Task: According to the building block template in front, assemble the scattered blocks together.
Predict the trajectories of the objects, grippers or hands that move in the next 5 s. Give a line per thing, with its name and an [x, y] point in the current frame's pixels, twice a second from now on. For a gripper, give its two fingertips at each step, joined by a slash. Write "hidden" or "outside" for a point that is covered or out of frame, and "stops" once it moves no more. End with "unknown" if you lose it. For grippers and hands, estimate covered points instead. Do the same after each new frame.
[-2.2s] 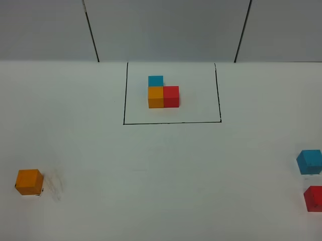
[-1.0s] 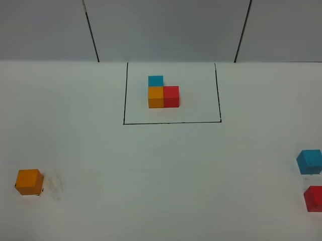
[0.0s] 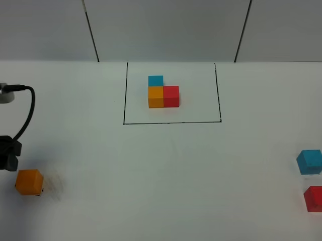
orange block: [29, 182] [29, 182] [29, 182] [29, 182] [29, 182] [34, 174] [74, 150] [139, 159] [147, 179] [148, 188] [149, 188]
left gripper: [13, 171]/[0, 174] [30, 174]/[0, 178] [40, 180]/[1, 183] [45, 184]/[5, 187] [45, 186]/[10, 188] [43, 180]/[20, 178] [78, 156]/[65, 148] [138, 171]/[137, 152] [147, 191]/[146, 170] [148, 199]/[148, 178] [148, 208]/[148, 174]

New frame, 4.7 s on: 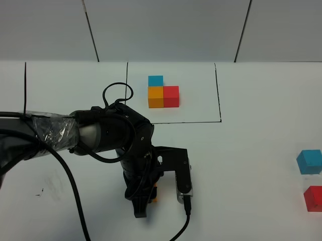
left gripper: [148, 201]/[148, 180] [147, 212]/[148, 171] outside outside outside outside outside outside outside outside outside

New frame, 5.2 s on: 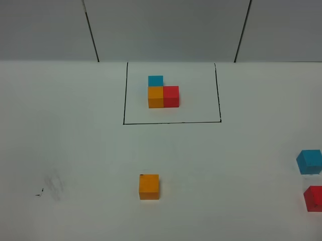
red block: [316, 199] [316, 199] [316, 199] [316, 199] [316, 199] [316, 199] [316, 199] [314, 194] [283, 188] [245, 186] [217, 184]
right gripper: outside [321, 184]/[321, 183] [306, 193]/[321, 192] [302, 198]/[321, 197] [300, 201]/[321, 199] [301, 203]/[321, 202] [306, 205]/[321, 203] [306, 202]/[321, 197] [278, 197]/[290, 184] [243, 196]/[249, 178] [216, 194]/[220, 175]

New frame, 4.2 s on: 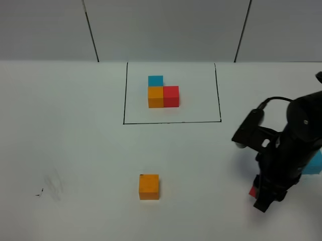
red block: [262, 187] [234, 185] [206, 183] [178, 180] [174, 181] [170, 185] [169, 187] stops
right gripper: [260, 196]/[267, 179] [232, 195]/[238, 177] [205, 194]/[208, 174] [178, 192]/[179, 172] [174, 193]/[175, 173] [170, 196]/[172, 176] [169, 197]/[171, 177] [169, 198]/[171, 177] [169, 198]/[170, 178] [169, 198]/[170, 178] [171, 200]/[171, 179]

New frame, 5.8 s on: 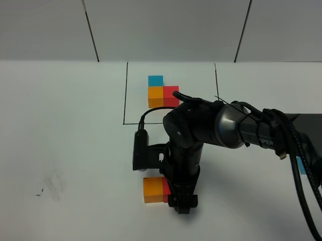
blue block: [310, 162] [310, 162] [310, 162] [310, 162] [310, 162] [310, 162] [310, 162] [293, 136] [227, 123] [183, 134] [163, 145]
right gripper: [177, 210]/[174, 170] [221, 163]/[207, 151] [302, 125]/[321, 123] [299, 151]/[321, 150] [293, 161]/[321, 159] [291, 163]/[321, 162] [298, 164]/[321, 162] [282, 136]/[306, 135] [216, 123]/[240, 123] [172, 134]/[194, 134] [152, 145]/[174, 144]

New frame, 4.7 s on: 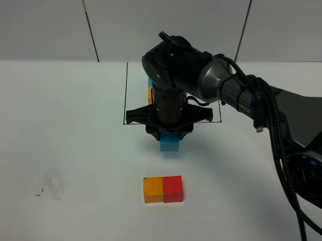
blue block: [170, 140] [159, 148] [151, 154] [152, 154] [154, 159] [154, 165] [154, 168] [154, 171] stops
right gripper: [159, 140]/[181, 140] [148, 148]/[171, 147] [140, 155]/[163, 153] [141, 155]/[163, 153] [143, 161]/[165, 159] [142, 167]/[165, 165] [143, 172]/[165, 170] [143, 176]/[165, 174] [143, 176]/[165, 174] [143, 176]/[165, 174] [138, 174]/[167, 171]

